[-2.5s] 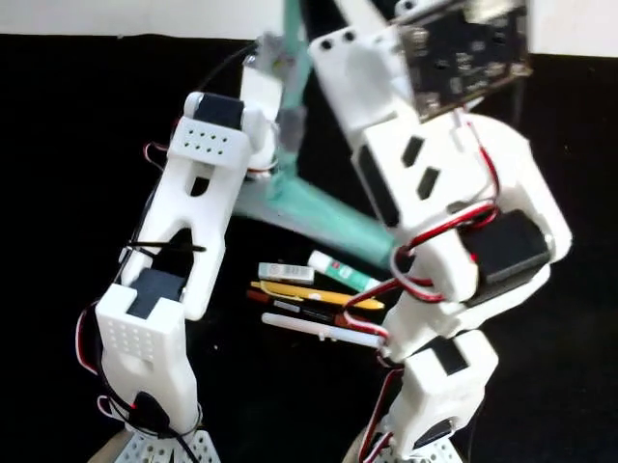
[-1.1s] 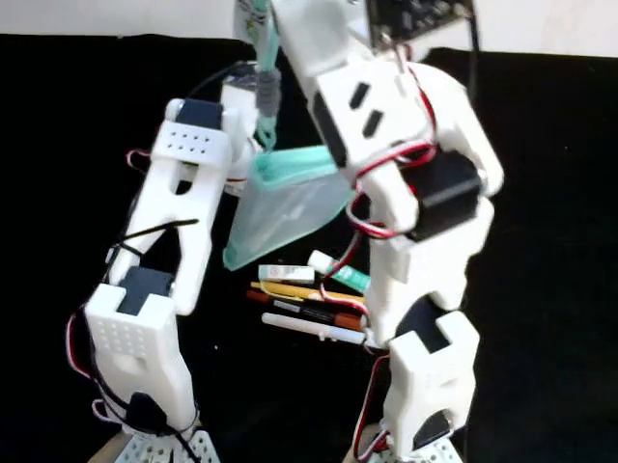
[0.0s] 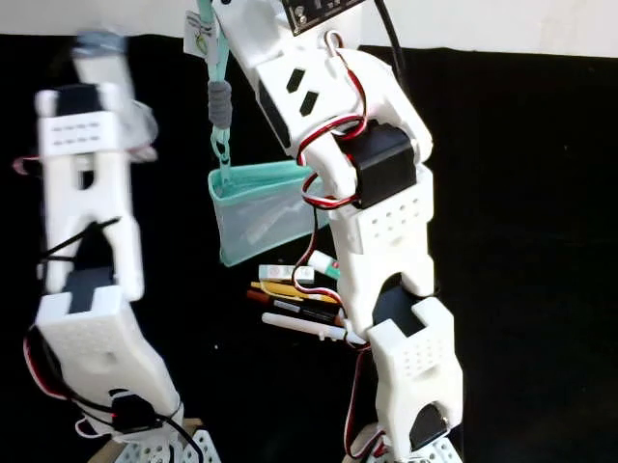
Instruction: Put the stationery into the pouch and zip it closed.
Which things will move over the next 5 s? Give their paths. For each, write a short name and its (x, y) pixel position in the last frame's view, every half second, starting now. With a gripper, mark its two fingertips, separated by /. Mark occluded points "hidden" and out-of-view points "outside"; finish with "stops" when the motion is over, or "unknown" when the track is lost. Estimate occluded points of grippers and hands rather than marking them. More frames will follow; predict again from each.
mint green mesh zipper pouch: (275, 206) (273, 203) (271, 200) (271, 200) (271, 200) (271, 200) (271, 200) (270, 200) (284, 218) (267, 203) (218, 182)
left gripper: (153, 134)/(145, 138) (171, 130)/(163, 141) (190, 126)/(180, 144) (204, 149)/(193, 171) (211, 164)/(203, 184) (215, 170)/(208, 189) (224, 173)/(213, 191) (221, 177)/(216, 186) (261, 207)/(255, 212) (221, 200)/(216, 203) (141, 192)/(136, 193)

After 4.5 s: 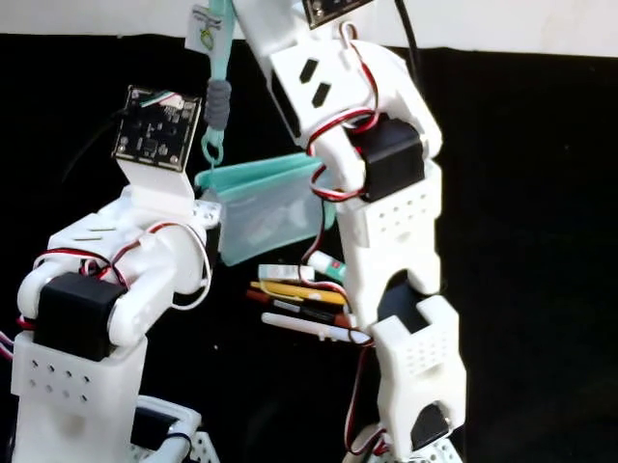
mint green mesh zipper pouch: (267, 203) (218, 182) (218, 181) (218, 180) (218, 180) (228, 163) (235, 148) (278, 148) (289, 149) stops
left gripper: (221, 200)/(216, 203) (141, 192)/(136, 193) (141, 192)/(136, 193) (141, 192)/(136, 193) (141, 192)/(136, 193) (160, 164)/(155, 166) (171, 144)/(164, 147) (170, 133)/(154, 157) (178, 147)/(157, 174) (196, 177)/(168, 195) (212, 204)/(179, 213)
right gripper: outside outside outside outside outside (385, 62)/(395, 60) (390, 56)/(399, 54) (364, 70)/(376, 69) (353, 64)/(374, 63) (366, 85)/(392, 84) (380, 113)/(406, 115)

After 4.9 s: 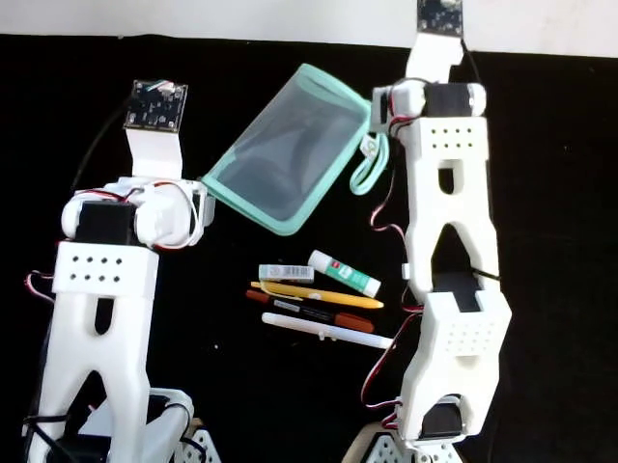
mint green mesh zipper pouch: (289, 150) (289, 150) (289, 150) (289, 150) (288, 151) (287, 151) (286, 152) (280, 154) (275, 156) (269, 166) (265, 207)
left gripper: (212, 204)/(179, 213) (212, 204)/(179, 213) (214, 213)/(181, 222) (214, 217)/(182, 225) (214, 217)/(182, 225) (214, 217)/(182, 225) (214, 214)/(182, 223) (211, 201)/(179, 213) (208, 188)/(176, 203) (200, 172)/(169, 190) (172, 142)/(147, 169)
right gripper: (381, 108)/(408, 108) (372, 134)/(398, 142) (366, 155)/(390, 162) (362, 169)/(383, 175) (360, 175)/(380, 179) (362, 185)/(375, 188) (365, 181)/(373, 182) (371, 116)/(380, 117) (377, 52)/(387, 52) (372, 5)/(383, 4) (322, 27)/(335, 24)

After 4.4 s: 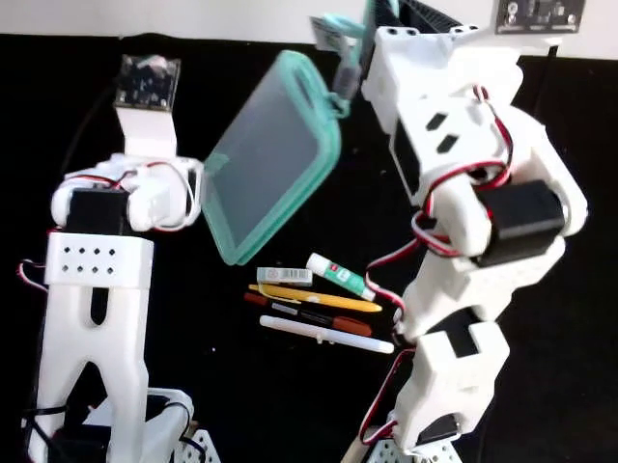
mint green mesh zipper pouch: (270, 157) (266, 199) (261, 241) (261, 274) (274, 276) (277, 277) (277, 277) (276, 278) (269, 280) (252, 280) (248, 262)
left gripper: (206, 177)/(174, 195) (178, 148)/(152, 173) (150, 118)/(130, 151) (136, 99)/(120, 139) (179, 123)/(158, 161) (217, 165)/(189, 191) (233, 184)/(205, 205) (240, 202)/(214, 219) (235, 223)/(216, 231) (211, 238)/(205, 240) (205, 219)/(199, 222)
right gripper: (381, 0)/(392, 0) (332, 23)/(345, 20) (283, 45)/(298, 39) (244, 68)/(260, 59) (245, 88)/(261, 81) (245, 93)/(261, 85) (245, 92)/(261, 84) (245, 92)/(261, 84) (245, 93)/(261, 85) (253, 89)/(268, 81) (296, 70)/(312, 61)

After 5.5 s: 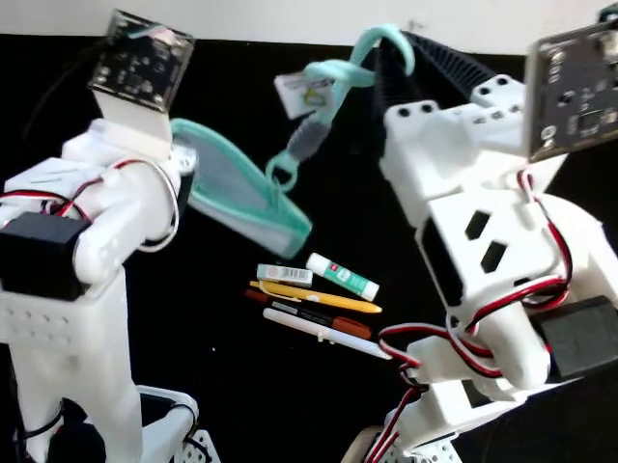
mint green mesh zipper pouch: (240, 191) (229, 139) (217, 143) (214, 159) (232, 168) (221, 175) (212, 131) (207, 119) (201, 118) (200, 116) (199, 113)
left gripper: (192, 172)/(186, 176) (182, 138)/(176, 142) (169, 148)/(163, 151) (166, 175)/(160, 178) (191, 209)/(185, 213) (177, 184)/(171, 188) (165, 147)/(159, 151) (161, 133)/(157, 138) (160, 132)/(155, 137) stops
right gripper: (383, 38)/(400, 31) (407, 31)/(423, 25) (405, 26)/(419, 23) (400, 27)/(413, 23) (400, 27)/(413, 23) (400, 27)/(413, 23) (378, 71)/(399, 68) (353, 134)/(385, 128) (342, 180)/(374, 166) (333, 224)/(361, 207) (324, 268)/(348, 248)

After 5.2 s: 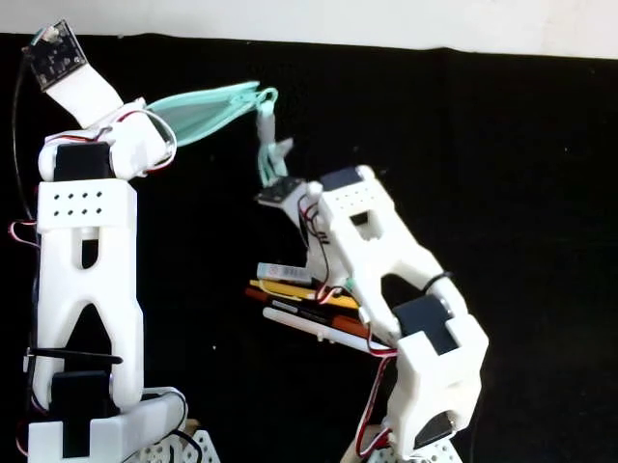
mint green mesh zipper pouch: (199, 113) (199, 113) (199, 113) (199, 113) (199, 113) (195, 108) (191, 104) (191, 106) (201, 128) (201, 124) (201, 123)
green and white glue stick: (343, 277) (343, 277) (340, 264) (342, 225) (345, 186) (291, 129) (236, 71) (188, 30) (171, 51) (192, 47) (198, 41)
left gripper: (157, 129)/(153, 134) (157, 129)/(153, 134) (157, 129)/(153, 134) (157, 129)/(153, 134) (157, 129)/(153, 134) (154, 123)/(149, 128) (151, 116)/(146, 121) (149, 112)/(144, 117) (154, 115)/(149, 119) (158, 110)/(153, 114) (158, 108)/(154, 113)
right gripper: (323, 279)/(346, 258) (323, 280)/(339, 261) (327, 270)/(341, 254) (330, 230)/(347, 217) (332, 189)/(353, 179) (275, 131)/(301, 120) (218, 73)/(248, 61) (165, 32)/(200, 18) (145, 51)/(183, 36) (169, 48)/(203, 33) (177, 41)/(210, 28)

